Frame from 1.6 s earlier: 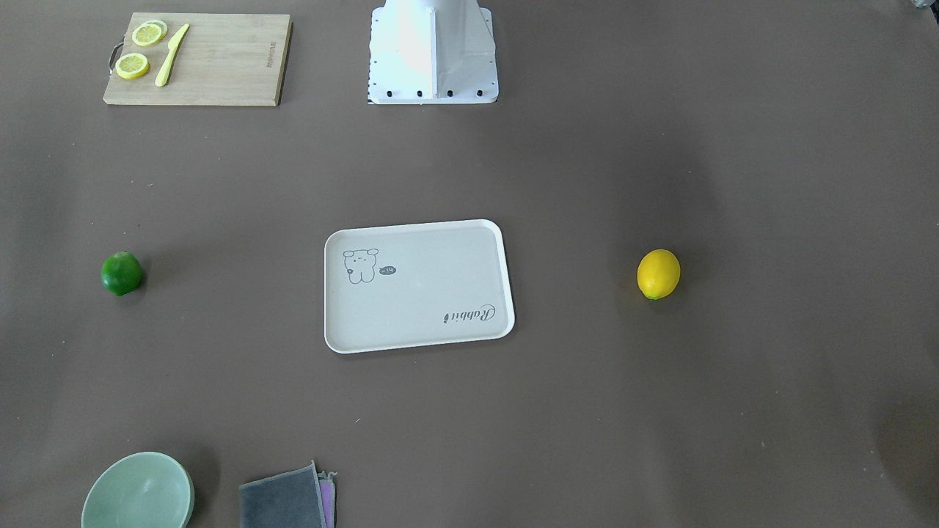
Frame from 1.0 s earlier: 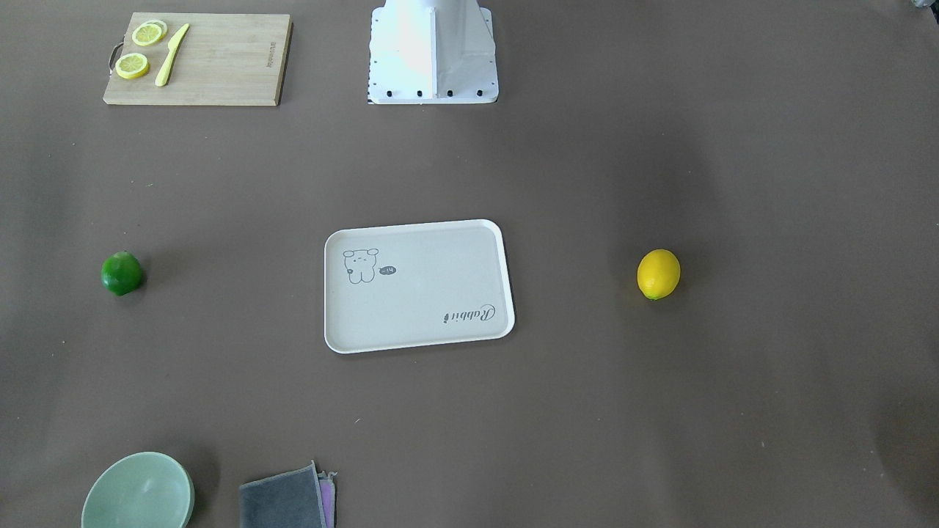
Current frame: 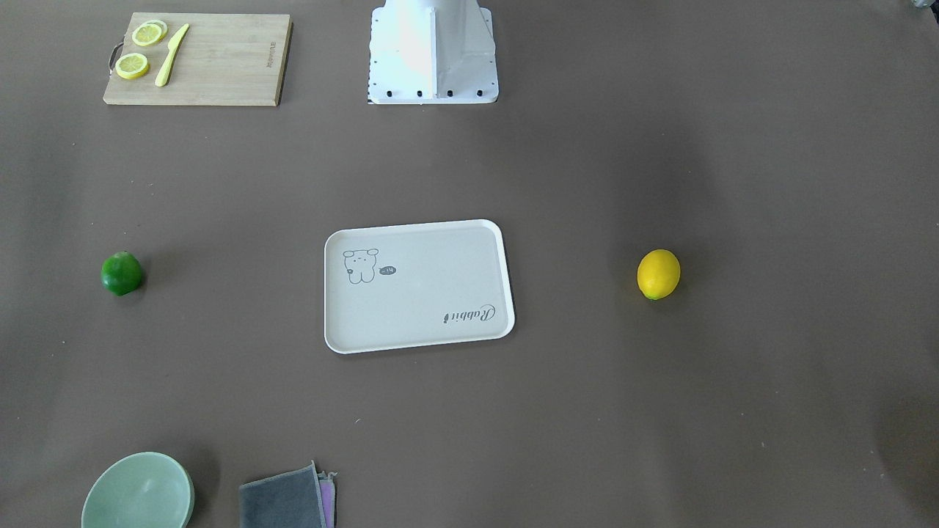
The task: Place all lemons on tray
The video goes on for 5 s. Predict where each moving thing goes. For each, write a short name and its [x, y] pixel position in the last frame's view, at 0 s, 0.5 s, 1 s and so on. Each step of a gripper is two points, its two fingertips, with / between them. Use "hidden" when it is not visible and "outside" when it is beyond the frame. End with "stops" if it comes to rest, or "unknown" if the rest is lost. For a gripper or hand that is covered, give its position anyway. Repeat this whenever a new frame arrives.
yellow lemon: [659, 274] [659, 274] [659, 274] [659, 274] [659, 274] [659, 274] [659, 274] [654, 275] [621, 277] [587, 279] [495, 265]
robot's left gripper: outside outside outside/[910, 221] [841, 259]/[787, 240] [738, 274]/[687, 253] [703, 285]/[654, 266] [689, 285]/[642, 269] [681, 281]/[635, 266] [661, 279]/[627, 273] [599, 274]/[566, 276] [498, 259]/[466, 264]
robot's right gripper: outside outside outside [93, 262]/[33, 268] [129, 261]/[71, 269] stops

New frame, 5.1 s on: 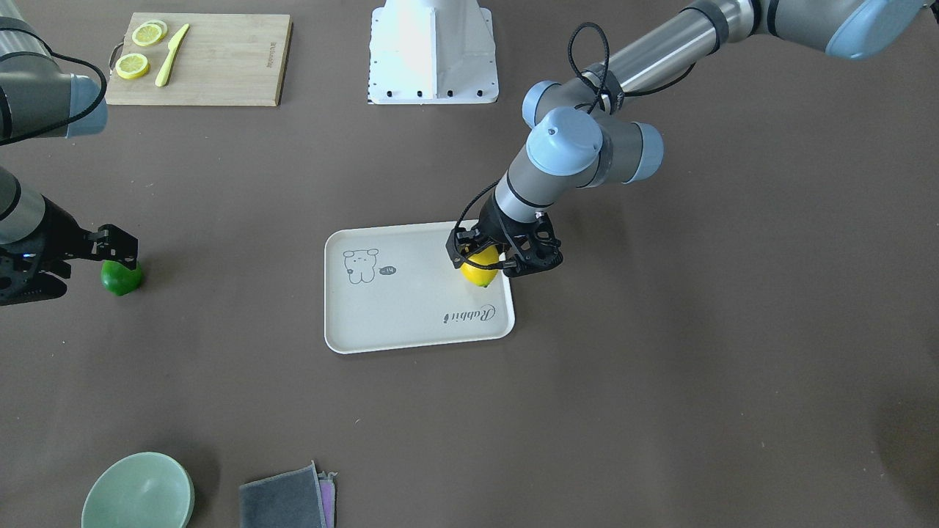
green lime: [122, 273] [122, 273] [122, 273] [122, 273] [122, 273] [131, 268] [140, 263] [208, 265] [277, 268] [346, 271] [356, 273]
robot's left gripper: [489, 257]/[456, 263] [492, 256]/[448, 264] [606, 301]/[560, 307] [751, 327]/[700, 323] [763, 327]/[712, 323] [762, 327]/[711, 322] [762, 327]/[712, 323] [763, 327]/[712, 323] [763, 327]/[712, 323] [765, 327]/[714, 324] [838, 334]/[785, 328]
robot's right gripper: [130, 263]/[72, 270] [129, 263]/[71, 271] [127, 267]/[68, 274] [132, 268]/[74, 275] [137, 278]/[81, 286] [145, 275]/[99, 281] [156, 262]/[126, 266] [245, 268]/[217, 268] [351, 271]/[321, 269] [359, 280]/[310, 274] [256, 313]/[201, 308]

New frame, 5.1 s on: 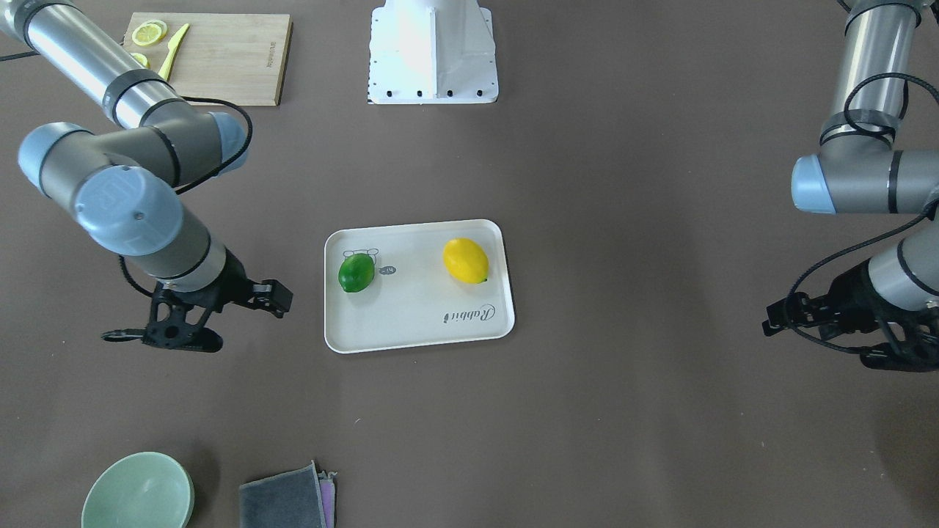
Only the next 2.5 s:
robot's left gripper: [858, 333]/[804, 326] outside outside outside outside outside
robot's right gripper: [228, 316]/[173, 312] [24, 293]/outside outside outside outside outside

